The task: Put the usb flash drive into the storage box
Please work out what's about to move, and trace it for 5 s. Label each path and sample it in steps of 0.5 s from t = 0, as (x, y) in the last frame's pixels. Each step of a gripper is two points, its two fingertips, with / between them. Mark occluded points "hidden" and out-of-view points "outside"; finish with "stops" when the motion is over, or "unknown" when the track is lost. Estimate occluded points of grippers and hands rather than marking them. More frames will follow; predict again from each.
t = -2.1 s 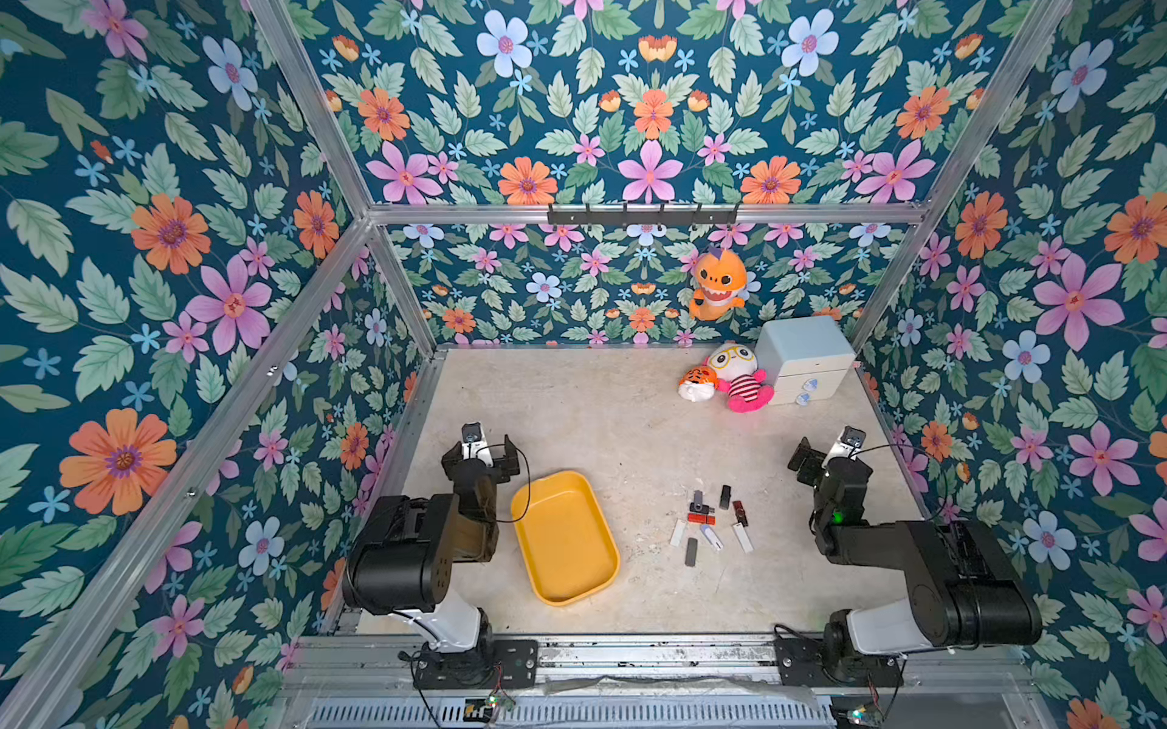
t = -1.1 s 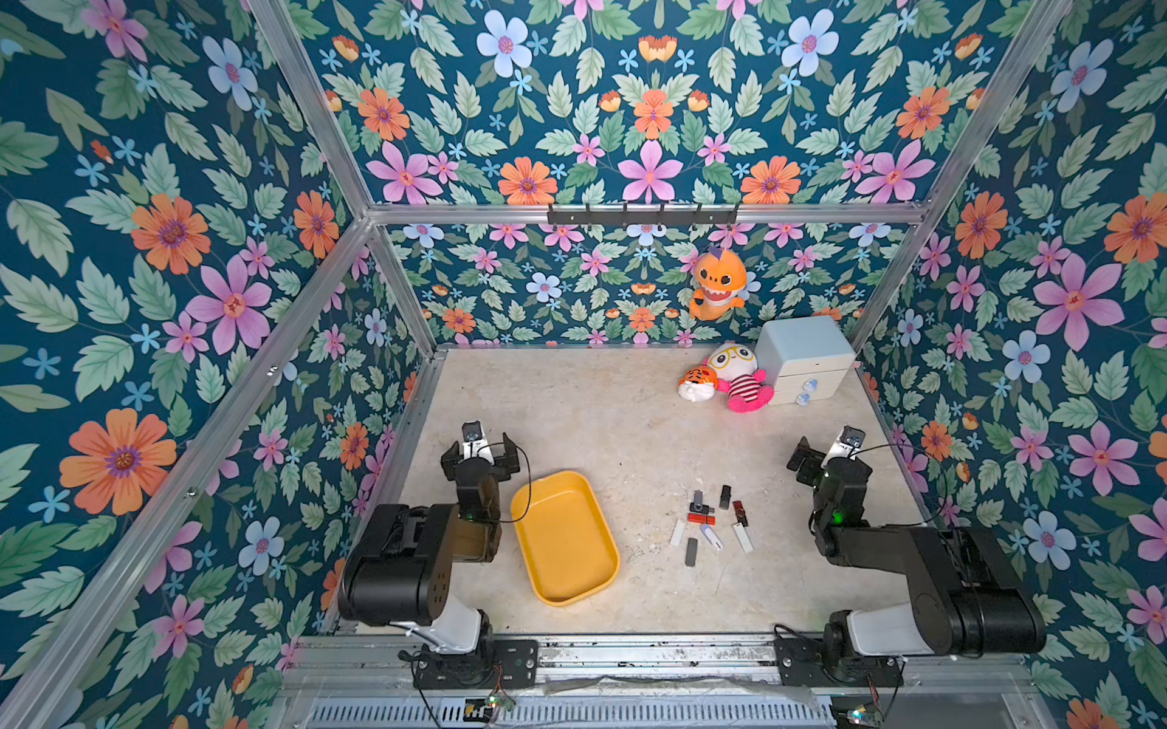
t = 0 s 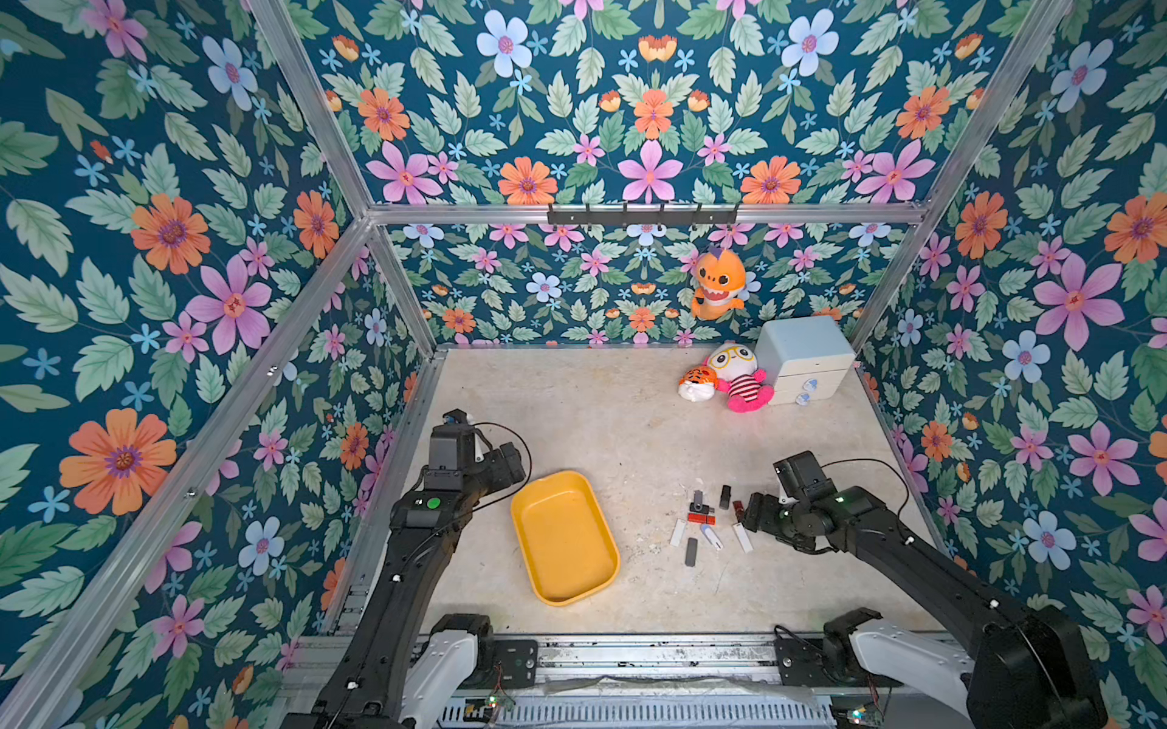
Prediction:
white usb flash drive: (742, 538) (742, 538) hidden hidden hidden (554, 508) hidden (549, 507) (549, 507) hidden hidden
robot's left gripper: (477, 470)/(518, 454) (481, 477)/(521, 462) (481, 477)/(521, 463) (480, 478)/(519, 464) (476, 475)/(515, 460) (471, 474)/(511, 459) (471, 475)/(511, 460) (471, 475)/(510, 460) (493, 469)/(529, 460) (620, 489)/(652, 495) (665, 518)/(688, 524)
robot's right gripper: (743, 519)/(780, 533) (735, 532)/(762, 537) (731, 537)/(751, 538) (735, 537)/(743, 537) (622, 496)/(630, 495) (556, 492)/(565, 492) (568, 484)/(577, 484) (544, 499)/(556, 499) (603, 467)/(625, 467) (759, 500)/(782, 510) (762, 497)/(787, 508)

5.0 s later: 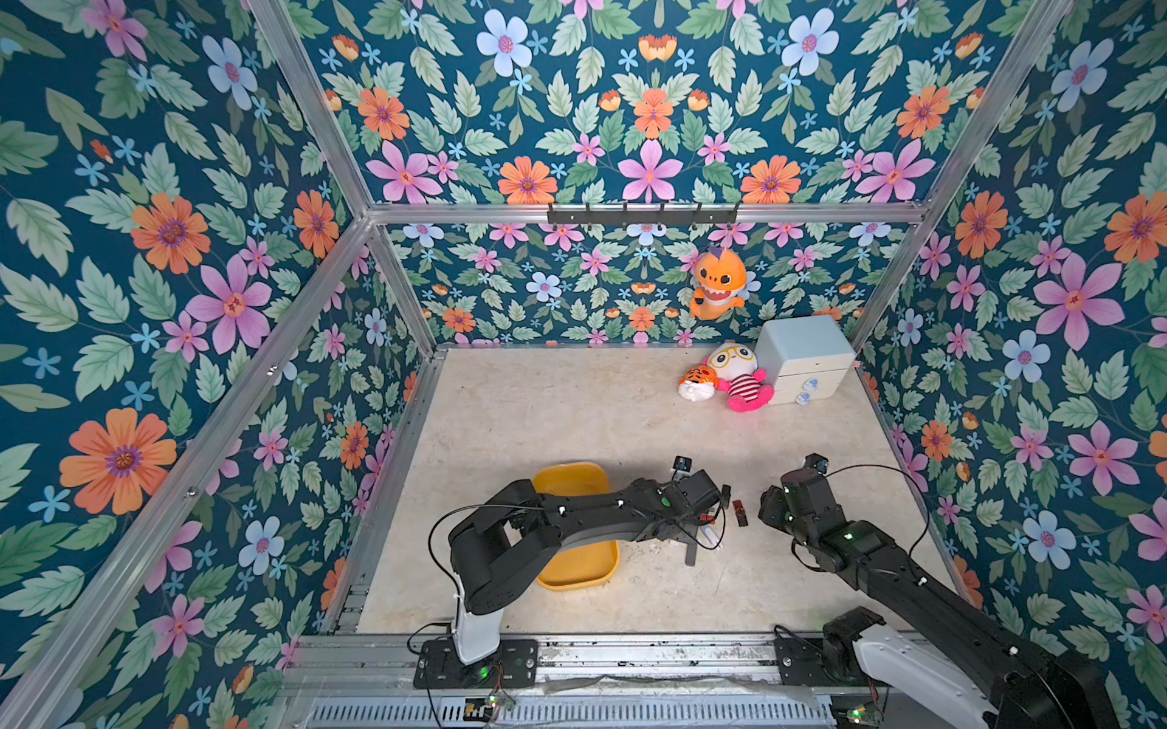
robot's left gripper: (665, 518)/(688, 524) (669, 528)/(682, 531) (672, 527)/(680, 529) (600, 480)/(608, 480) (556, 503)/(563, 502) (551, 498)/(570, 494) (552, 469)/(576, 466) (533, 481)/(560, 480) stops
robot's right gripper: (762, 497)/(787, 508) (759, 496)/(784, 506) (759, 497)/(783, 506) (758, 496)/(783, 506) (757, 496)/(782, 505) (757, 496)/(782, 505) (746, 484)/(769, 493) (687, 543)/(717, 548) (680, 554)/(699, 557) (683, 558)/(693, 559) (663, 524)/(672, 525)

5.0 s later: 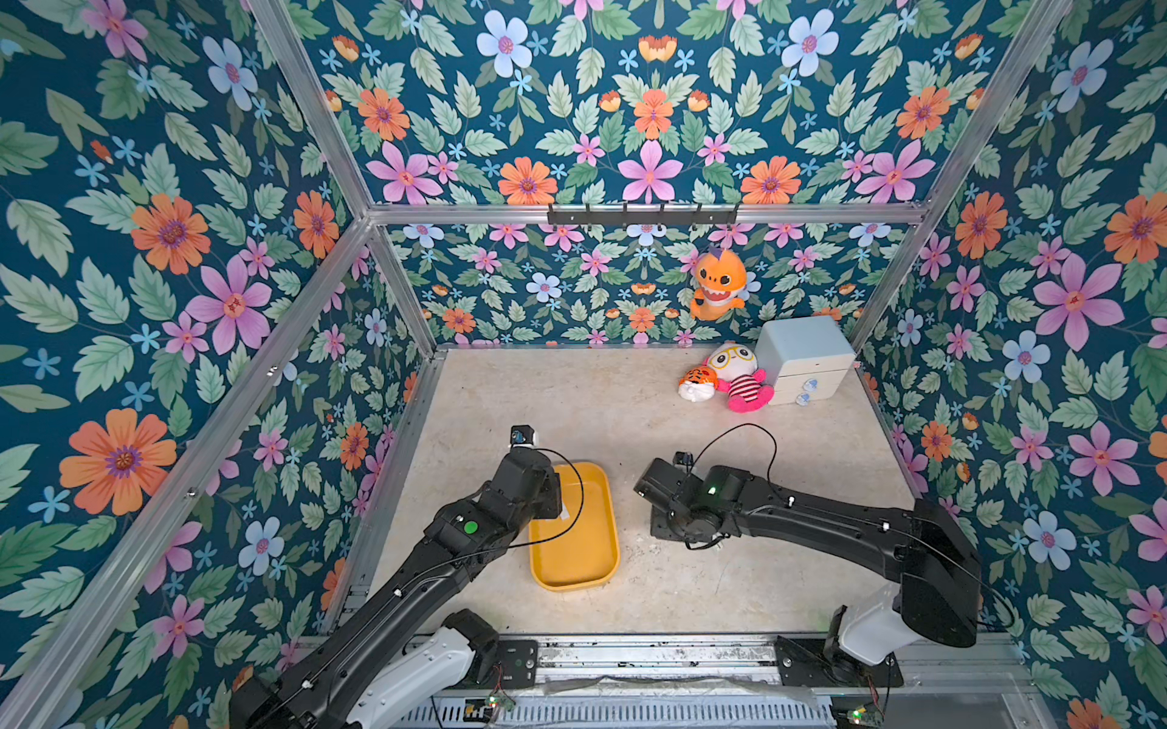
robot's left gripper: (531, 482)/(559, 481) (512, 478)/(542, 474) (509, 481)/(540, 477) (509, 482)/(541, 478) (558, 477)/(587, 480) (668, 498)/(690, 510) (683, 509)/(704, 522) (694, 507)/(713, 521) (701, 521)/(718, 535) (693, 524)/(706, 536) (696, 526)/(706, 537)
robot's right gripper: (663, 524)/(672, 525) (569, 506)/(578, 507) (577, 508)/(585, 508) (574, 505)/(595, 505) (699, 495)/(720, 499) (757, 518)/(776, 529) stops

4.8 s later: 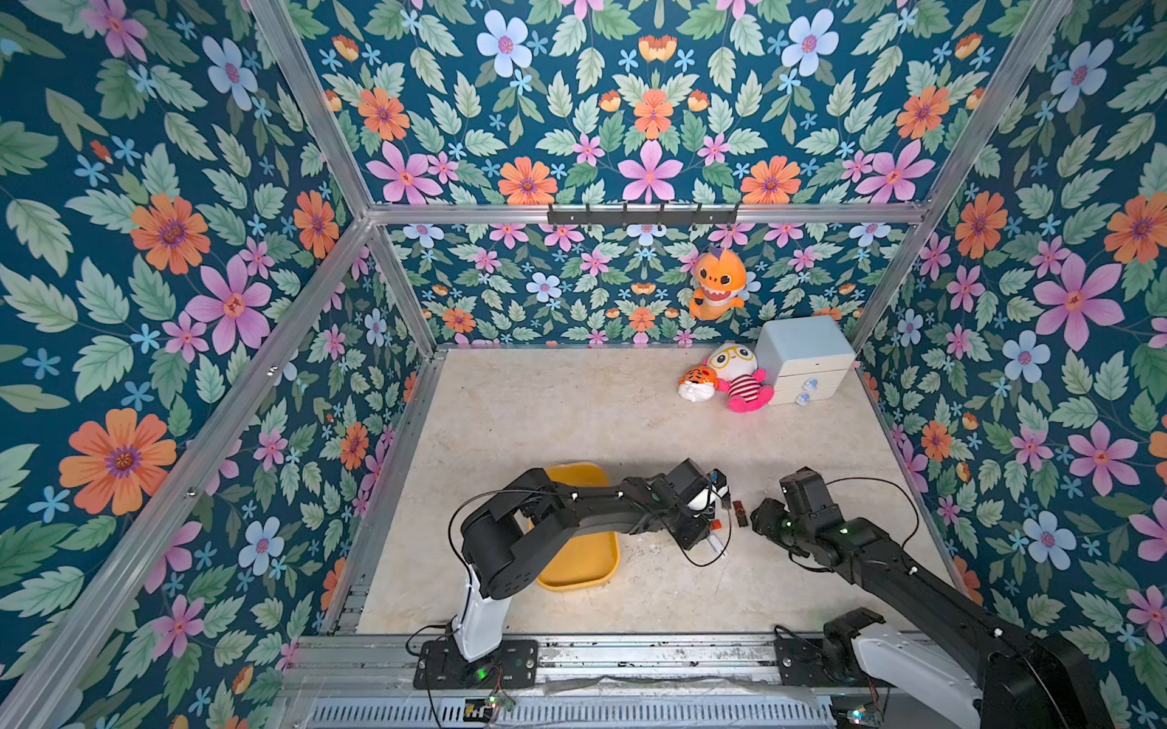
red usb flash drive: (707, 523) (706, 523) hidden hidden hidden hidden hidden hidden (594, 505) stops
robot's left gripper: (692, 526)/(704, 538) (694, 525)/(703, 537) (699, 527)/(704, 534) (687, 530)/(692, 536) (631, 482)/(638, 485) (572, 501)/(579, 500) (590, 505)/(597, 503) (586, 505)/(600, 502) (586, 471)/(608, 467) (542, 489)/(570, 487) (537, 491)/(566, 489)
robot's right gripper: (752, 516)/(773, 528) (752, 516)/(773, 528) (752, 516)/(773, 528) (752, 516)/(773, 529) (752, 516)/(773, 529) (751, 514)/(773, 527) (751, 516)/(773, 529) (750, 516)/(772, 529) (750, 511)/(771, 524) (709, 540)/(737, 553) (699, 545)/(721, 552)

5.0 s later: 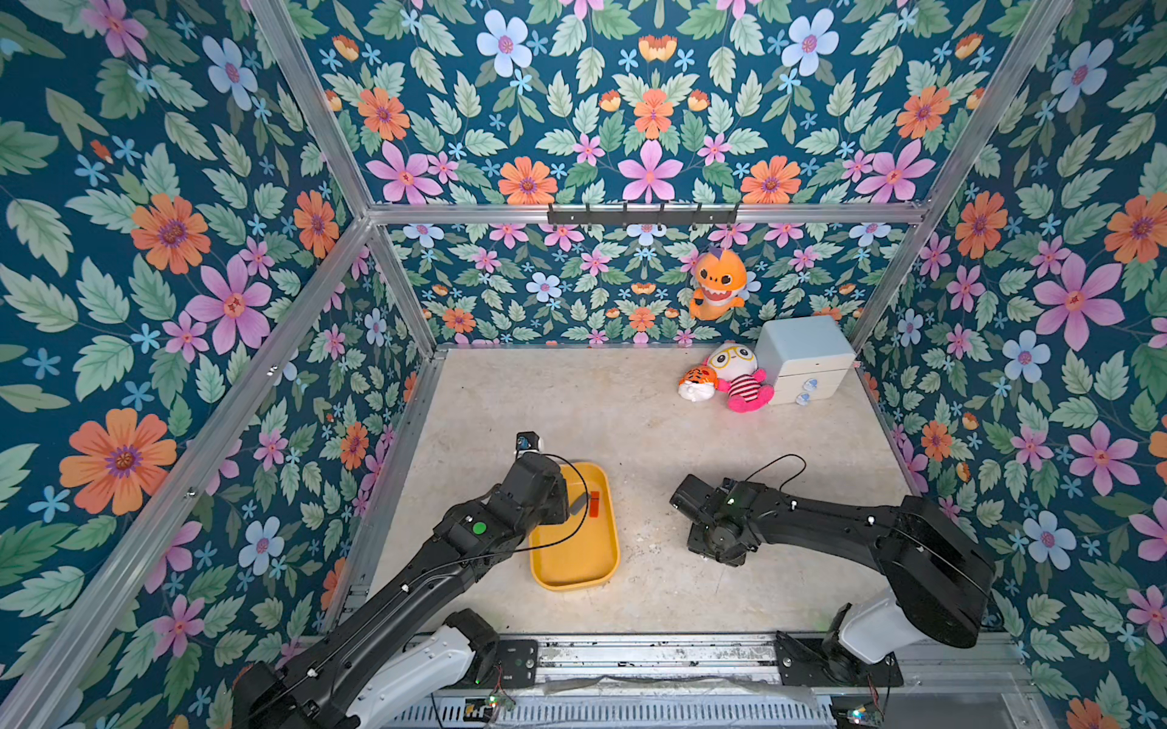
robot's left gripper: (537, 491)/(566, 489) (537, 491)/(566, 489) (523, 486)/(554, 482) (486, 485)/(520, 474) (480, 491)/(516, 480) (491, 488)/(526, 478) (607, 482)/(634, 488) (686, 511)/(699, 516) (707, 531)/(708, 531) (689, 502)/(696, 505) (679, 491)/(698, 499)
robot's right gripper: (699, 545)/(721, 552) (706, 549)/(715, 552) (640, 515)/(648, 516) (548, 530)/(556, 530) (542, 541)/(555, 541) (556, 523)/(574, 524) (736, 503)/(753, 512) (772, 517)/(790, 531) stops

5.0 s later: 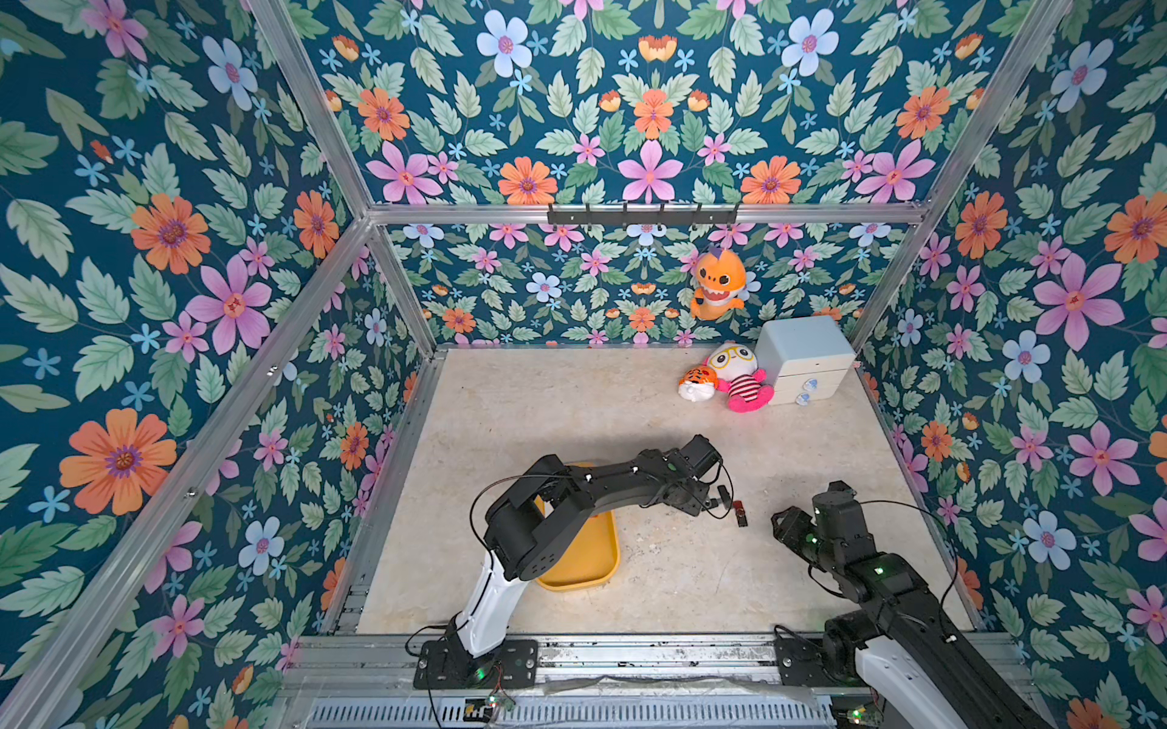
robot's left gripper: (679, 492)/(698, 500) (683, 493)/(713, 507) (691, 489)/(718, 506) (697, 492)/(715, 505) (701, 491)/(719, 504) (696, 491)/(721, 509) (699, 501)/(718, 513) (705, 499)/(711, 503) (699, 475)/(706, 478) (571, 519)/(578, 519) (562, 537)/(571, 536)

